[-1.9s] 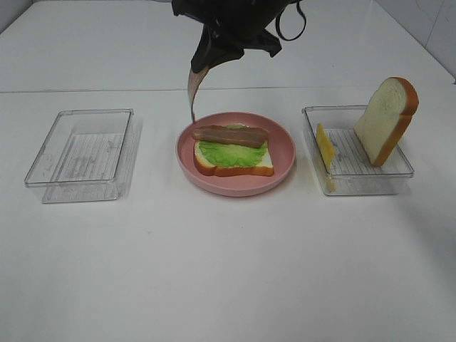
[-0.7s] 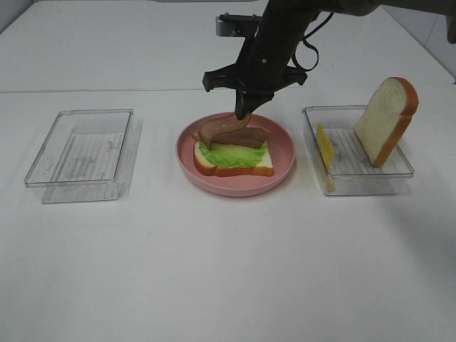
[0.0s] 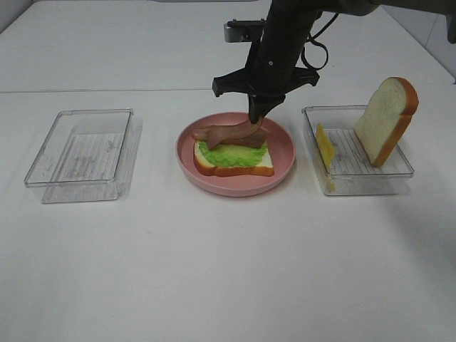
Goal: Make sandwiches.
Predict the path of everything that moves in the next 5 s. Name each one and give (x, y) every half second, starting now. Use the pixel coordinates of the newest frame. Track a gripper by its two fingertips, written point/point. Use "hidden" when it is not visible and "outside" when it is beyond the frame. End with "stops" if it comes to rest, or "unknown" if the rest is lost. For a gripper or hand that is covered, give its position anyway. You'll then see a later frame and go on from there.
bacon strip: (234, 132) (240, 138) (246, 141) stops
black robot gripper: (253, 123)/(256, 122) (254, 125)/(257, 123) (238, 125)/(278, 119) (242, 106)/(299, 99) (262, 83)/(324, 76) (292, 109)/(352, 109) (297, 140)/(352, 140) (299, 153)/(347, 152) (307, 153)/(338, 152) (309, 155)/(336, 154) (319, 155)/(327, 153)

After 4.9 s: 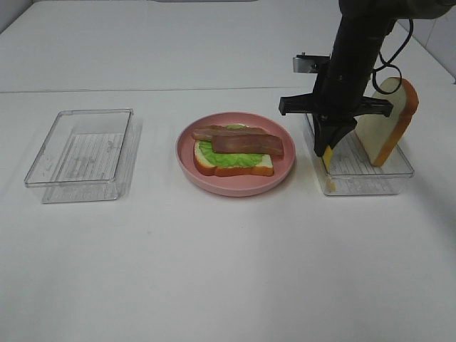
yellow cheese slice: (326, 147) (326, 145) (290, 131) (252, 117) (214, 103) (219, 118) (224, 128) (230, 135) (235, 142) stops
black robot gripper: (319, 156)/(327, 154) (321, 147)/(326, 144) (286, 130)/(292, 130) (250, 114)/(254, 115) (213, 97)/(217, 100) (216, 114)/(220, 118) (223, 123)/(232, 126) (231, 127)/(249, 130) (237, 113)/(282, 124) (270, 67)/(327, 69) (338, 23)/(399, 27)

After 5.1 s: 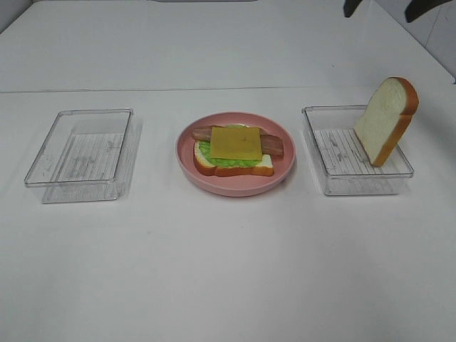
white bread slice: (386, 121) (386, 121) (386, 121) (386, 121) (386, 121) (385, 123) (395, 106) (414, 69) (414, 75) (335, 76) (259, 88)
black robot gripper: (347, 17)/(409, 21) (375, 42)/(435, 51) (378, 69)/(436, 80) (368, 96)/(425, 108) (362, 106)/(416, 119) (380, 112)/(406, 113) (393, 94)/(411, 93) (416, 52)/(435, 54) (415, 60)/(435, 68) (336, 65)/(351, 76) (260, 78)/(271, 88)

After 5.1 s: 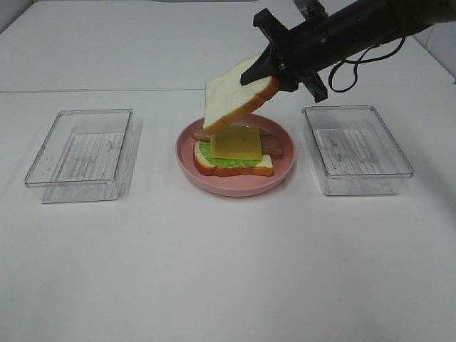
white bread slice: (240, 93) (229, 117) (231, 129) (239, 133) (243, 142) stops
black robot gripper: (242, 83)/(252, 93) (231, 106)/(242, 114) (230, 115)/(244, 125) (229, 108)/(269, 130) (266, 106)/(312, 118) (329, 97)/(382, 102) outside outside outside outside outside

